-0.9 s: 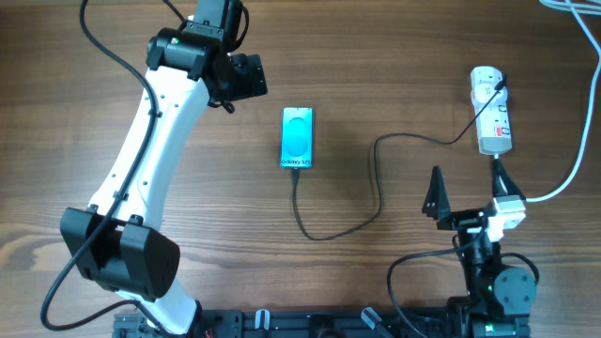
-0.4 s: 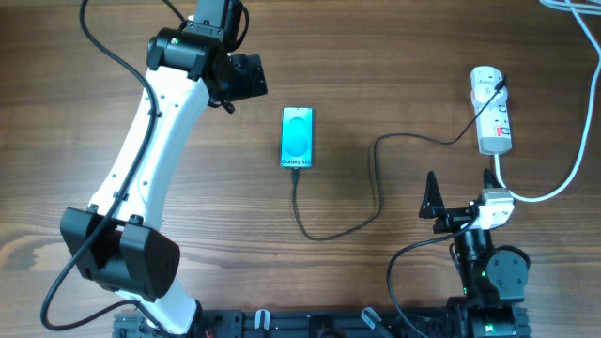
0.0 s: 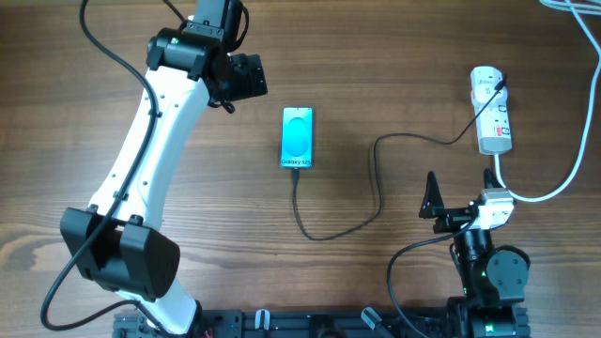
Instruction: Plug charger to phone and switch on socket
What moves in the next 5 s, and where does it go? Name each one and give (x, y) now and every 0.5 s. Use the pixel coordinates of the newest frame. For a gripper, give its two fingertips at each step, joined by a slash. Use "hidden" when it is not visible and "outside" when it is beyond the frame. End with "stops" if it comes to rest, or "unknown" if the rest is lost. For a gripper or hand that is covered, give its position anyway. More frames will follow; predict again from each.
robot's left gripper: (204, 95)/(253, 85) (204, 95)/(253, 85) (204, 95)/(253, 85) (204, 95)/(253, 85) (204, 95)/(253, 85) (186, 102)/(240, 90) (183, 131)/(236, 120) (193, 160)/(242, 156) (168, 186)/(217, 177) (163, 193)/(212, 188) (165, 187)/(213, 183)

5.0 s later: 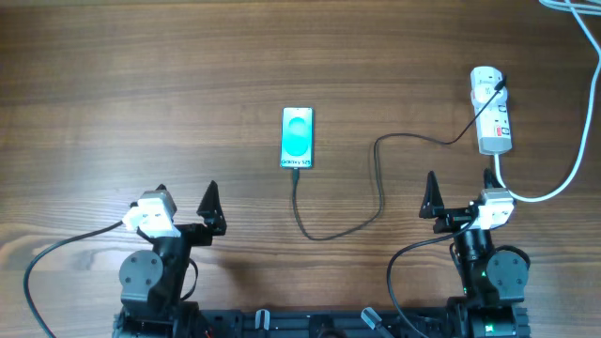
robot's left gripper: (165, 187)/(213, 183) (159, 182)/(207, 177) (152, 172)/(201, 169) (143, 186)/(189, 174) (142, 184)/(194, 177) stops

